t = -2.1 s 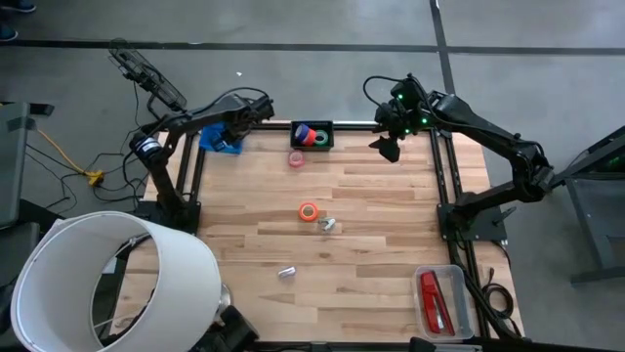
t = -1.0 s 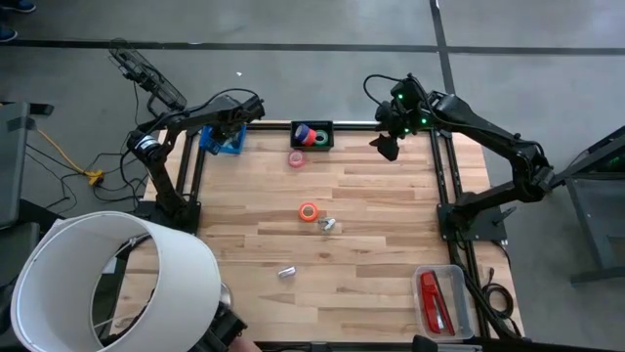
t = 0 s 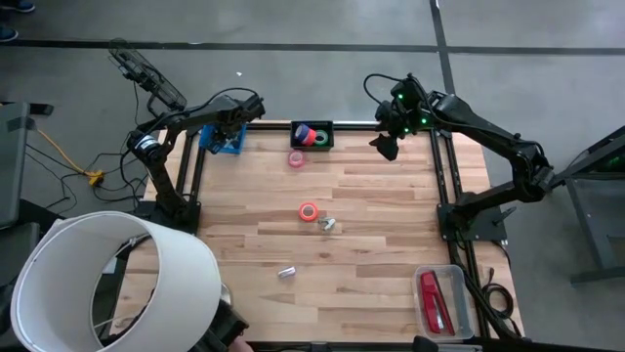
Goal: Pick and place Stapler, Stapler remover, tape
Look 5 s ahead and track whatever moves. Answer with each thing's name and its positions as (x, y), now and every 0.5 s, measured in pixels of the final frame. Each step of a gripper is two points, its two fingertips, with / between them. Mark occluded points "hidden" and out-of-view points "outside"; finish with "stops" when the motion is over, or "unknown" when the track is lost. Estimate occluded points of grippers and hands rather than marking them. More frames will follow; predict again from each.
blue plastic bin: (223, 137) (225, 138) (231, 140) (235, 142) stops
robot's left gripper: (218, 137)/(226, 129) (235, 137)/(246, 135) (238, 140)/(249, 139) (246, 130)/(257, 130) (282, 138)/(291, 144) (296, 150)/(298, 161) (301, 160)/(301, 169) (298, 160)/(299, 169) (295, 162)/(296, 176) (295, 165)/(295, 168) (298, 165)/(298, 166)

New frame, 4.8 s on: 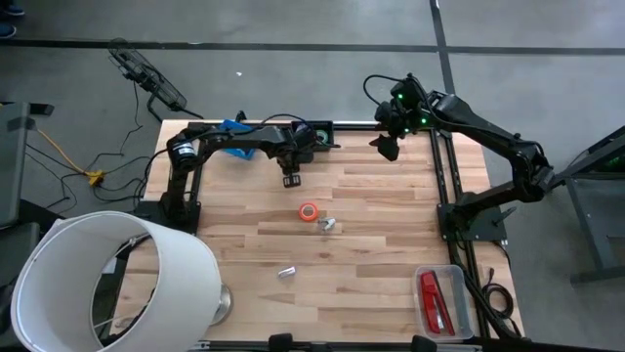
black plastic bin: (311, 135) (311, 135) (311, 135) (311, 135) (311, 135) (307, 136) (301, 137) (299, 137) (296, 138) (290, 139) (290, 138)
robot's left gripper: (295, 167)/(295, 169) (320, 151)/(320, 152) (331, 134)/(333, 135) (333, 128)/(334, 128) (331, 128)/(333, 129) (323, 129)/(325, 129) (313, 122)/(315, 123) (321, 130)/(323, 130) (310, 135)/(312, 136) (305, 137)/(309, 139) (302, 121)/(314, 127)

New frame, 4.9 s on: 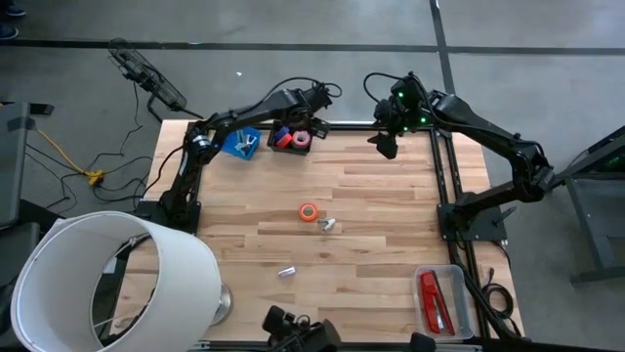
orange tape roll: (308, 211) (308, 211) (308, 211) (308, 211) (308, 211) (308, 208) (309, 203) (305, 153) (301, 136) stops
robot's left gripper: (301, 122)/(312, 127) (299, 133)/(310, 139) (295, 165)/(306, 171) (297, 190)/(309, 196) (296, 205)/(306, 212) (299, 208)/(305, 212) (303, 200)/(304, 201) (302, 147)/(304, 147) (298, 128)/(300, 128) (291, 129)/(293, 129) (292, 130)/(294, 131)

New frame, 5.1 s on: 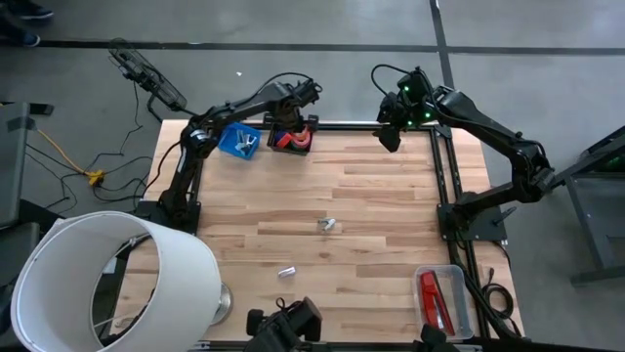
robot's left gripper: (293, 131)/(295, 131) (292, 132)/(294, 132) (289, 132)/(298, 133) (288, 127)/(298, 127) (301, 140)/(309, 144) (309, 154)/(319, 164) (317, 173)/(327, 188) (323, 189)/(333, 203) (323, 200)/(333, 215) (323, 206)/(334, 224) (323, 203)/(333, 222)

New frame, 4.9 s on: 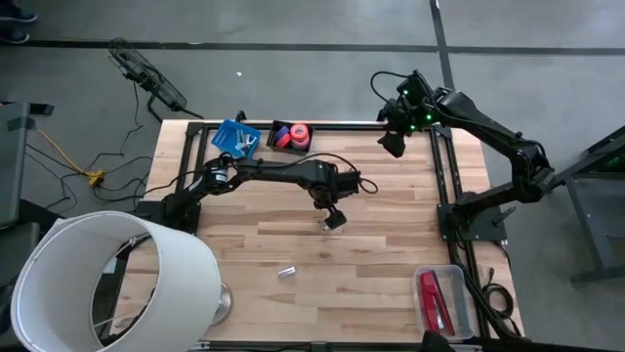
robot's left gripper: (323, 203)/(334, 222) (321, 212)/(331, 231) (317, 214)/(322, 235) (316, 215)/(319, 233) (316, 216)/(318, 228) (317, 204)/(316, 226) (323, 207)/(317, 224) (320, 211)/(316, 220) (316, 211)/(315, 216) (304, 192)/(305, 197) (290, 163)/(292, 168)

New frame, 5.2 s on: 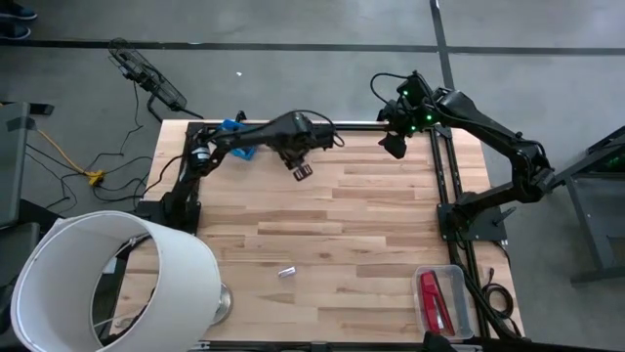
robot's left gripper: (285, 155)/(288, 160) (268, 135)/(272, 140) (248, 141)/(253, 144) (241, 139)/(246, 140) (233, 137)/(239, 137) (229, 143)/(235, 143) (231, 141)/(239, 141) (231, 137)/(239, 137) (231, 135)/(248, 137) (253, 139)/(268, 147) (267, 179)/(277, 193)

